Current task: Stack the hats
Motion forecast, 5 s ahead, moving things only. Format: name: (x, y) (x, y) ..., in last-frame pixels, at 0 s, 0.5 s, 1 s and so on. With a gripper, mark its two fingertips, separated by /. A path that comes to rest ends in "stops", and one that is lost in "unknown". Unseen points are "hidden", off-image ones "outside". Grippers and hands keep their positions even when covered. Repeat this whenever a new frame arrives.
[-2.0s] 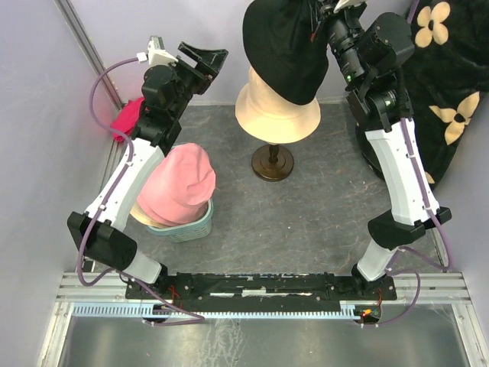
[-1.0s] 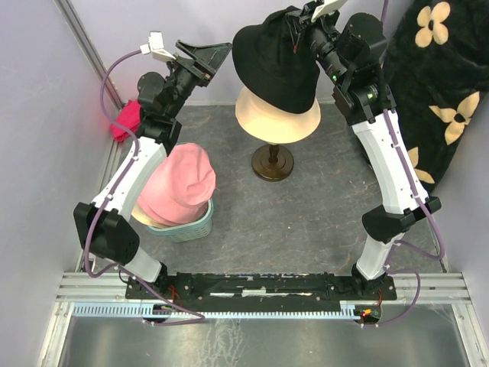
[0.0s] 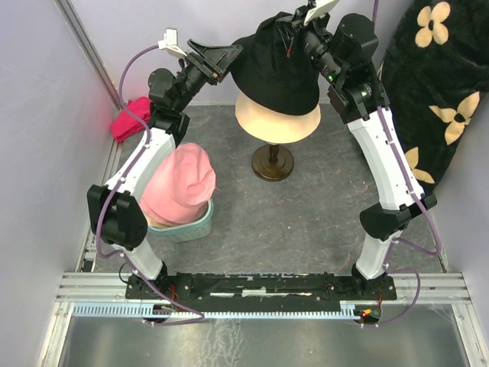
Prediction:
black bucket hat: (276, 66) (277, 71) (277, 77) (278, 79) (279, 81) (279, 82) (279, 83) (278, 83) (278, 84) (278, 86) (279, 90)
robot's left gripper: (239, 56)/(242, 47) (243, 61)/(243, 60) (244, 74)/(244, 74) (243, 75)/(243, 75) (243, 79)/(243, 79) (243, 81)/(243, 81) (243, 83)/(243, 83) (243, 84)/(243, 84) (244, 84)/(244, 84) (245, 90)/(245, 90) (244, 96)/(244, 96)
robot's right gripper: (278, 20)/(278, 20) (272, 28)/(272, 28) (266, 43)/(281, 37) (299, 42)/(319, 43) (347, 83)/(356, 94) (347, 92)/(349, 105) (335, 85)/(333, 97) (327, 81)/(324, 91) (325, 71)/(322, 78) (320, 76)/(320, 76) (318, 86)/(318, 86)

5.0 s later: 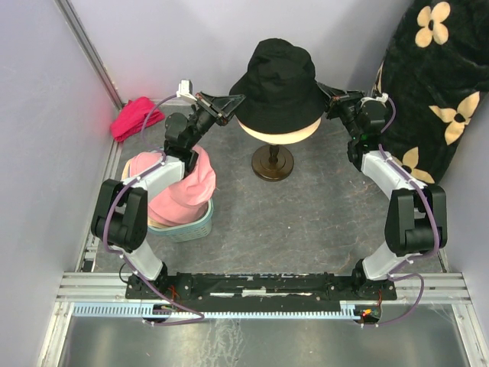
cream bucket hat: (278, 101) (279, 102) (279, 102) (280, 102) (280, 102) (280, 102) (279, 102) (279, 102) (278, 102) (282, 102) (288, 102)
robot's left gripper: (244, 96)/(244, 96) (244, 97)/(244, 97) (245, 99)/(245, 99) (246, 99)/(246, 99) (245, 102)/(244, 95) (234, 102)/(232, 94) (232, 95)/(230, 86) (238, 93)/(235, 84) (242, 93)/(238, 84) stops
robot's right gripper: (318, 85)/(318, 85) (317, 91)/(317, 91) (316, 94)/(316, 94) (317, 93)/(317, 93) (323, 87)/(322, 94) (329, 88)/(328, 97) (334, 95)/(332, 105) (325, 101)/(324, 111) (316, 103)/(316, 109) (321, 104)/(321, 104) (325, 94)/(325, 94)

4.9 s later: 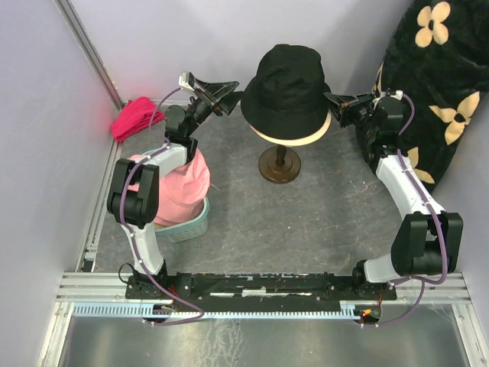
pink bucket hat: (168, 184) (168, 185) (168, 186) (168, 186) (168, 186) (167, 187) (167, 187) (167, 189) (167, 189) (166, 189) (162, 193)
robot's left gripper: (243, 91)/(239, 83) (249, 100)/(244, 91) (258, 97)/(252, 89) (256, 91)/(253, 89) (252, 92)/(252, 92) (251, 95)/(251, 95) (253, 97)/(253, 97) (254, 102)/(254, 102) (255, 101)/(255, 101) (260, 107)/(256, 101) (253, 116)/(249, 104)
robot's right gripper: (325, 96)/(325, 96) (324, 94)/(324, 94) (324, 95)/(324, 95) (323, 94)/(323, 94) (324, 93)/(324, 93) (321, 97)/(321, 97) (321, 99)/(321, 99) (321, 101)/(321, 101) (322, 102)/(322, 102) (324, 101)/(323, 108) (327, 107)/(327, 116)

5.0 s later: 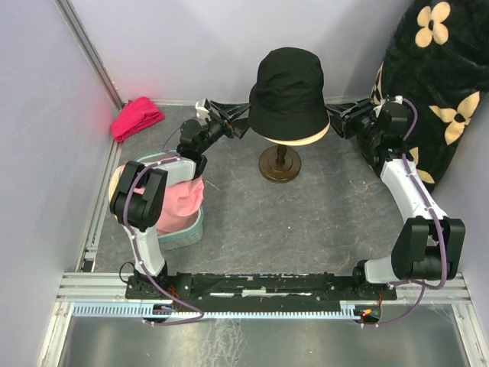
robot's left gripper: (254, 117)/(250, 104) (249, 113)/(246, 100) (246, 99)/(244, 85) (208, 60)/(209, 42) (143, 85)/(153, 65) (120, 146)/(132, 126) (121, 177)/(135, 158) (120, 191)/(136, 171) (118, 193)/(133, 174) stops
robot's right gripper: (326, 107)/(327, 116) (338, 106)/(341, 115) (348, 106)/(352, 115) (363, 69)/(368, 78) (304, 24)/(313, 30) (224, 96)/(234, 94) (213, 156)/(223, 150) (214, 203)/(224, 198) (200, 219)/(210, 215) (193, 219)/(202, 216) (189, 217)/(199, 215)

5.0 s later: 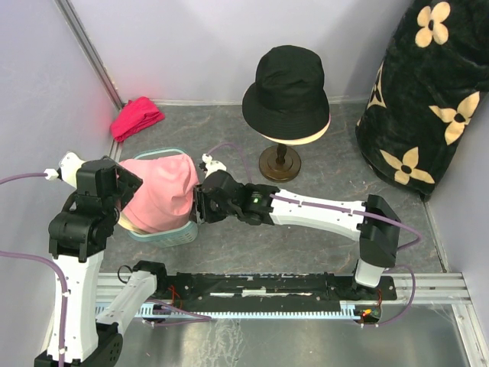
pink bucket hat: (157, 192) (151, 197) (164, 190) (175, 180) (179, 175) stops
teal plastic basket: (162, 200) (154, 202) (169, 199) (178, 190) (182, 185) stops
beige bucket hat: (143, 200) (138, 212) (151, 202) (161, 192) (164, 186) (166, 185) stops
second pink bucket hat: (154, 195) (148, 203) (160, 195) (171, 185) (175, 179) (176, 178) stops
robot's left gripper: (117, 196)/(133, 176) (117, 196)/(133, 176) (123, 188)/(139, 167) (143, 171)/(158, 152) (142, 166)/(157, 147) (144, 172)/(159, 153) (145, 172)/(160, 153) (148, 172)/(162, 154) (153, 167)/(162, 155) (163, 162)/(163, 162) (159, 161)/(159, 161)
robot's right gripper: (190, 217)/(201, 215) (191, 211)/(191, 211) (206, 196)/(206, 196) (217, 186)/(217, 186) (221, 181)/(221, 181) (223, 180)/(223, 180) (223, 179)/(223, 179) (223, 178)/(223, 178) (223, 178)/(223, 178) (223, 178)/(223, 178) (220, 169)/(230, 169)

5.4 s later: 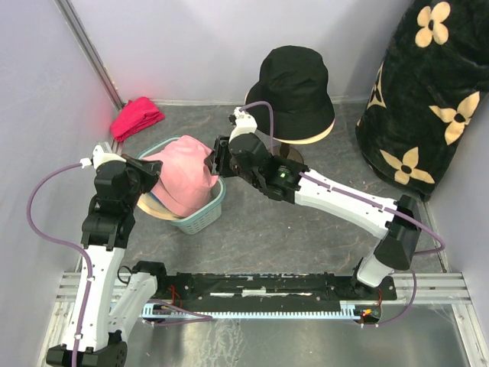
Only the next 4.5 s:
pink bucket hat: (181, 175) (181, 177) (180, 177) (181, 177) (182, 175) (182, 172) (182, 169) (183, 165) (182, 166) (178, 171)
beige bucket hat: (169, 188) (168, 190) (167, 191) (167, 191) (168, 191) (168, 191) (168, 192) (170, 193) (169, 195) (165, 200)
second pink bucket hat: (178, 180) (177, 182) (176, 183) (177, 183) (178, 182) (178, 182) (177, 183) (177, 183) (176, 184) (172, 189)
robot's left gripper: (158, 162)/(158, 162) (158, 163)/(158, 163) (157, 164)/(157, 164) (157, 164)/(157, 164) (150, 171)/(157, 160) (148, 174)/(155, 161) (147, 173)/(154, 160) (149, 166)/(155, 153) (159, 157)/(159, 157) (149, 163)/(149, 163)
robot's right gripper: (207, 159)/(219, 158) (201, 158)/(213, 158) (197, 156)/(208, 156) (200, 155)/(201, 156) (199, 151)/(199, 151) (197, 146)/(197, 146) (188, 143)/(188, 143) (187, 135)/(187, 135) (185, 138)/(185, 138) (180, 140)/(187, 137)

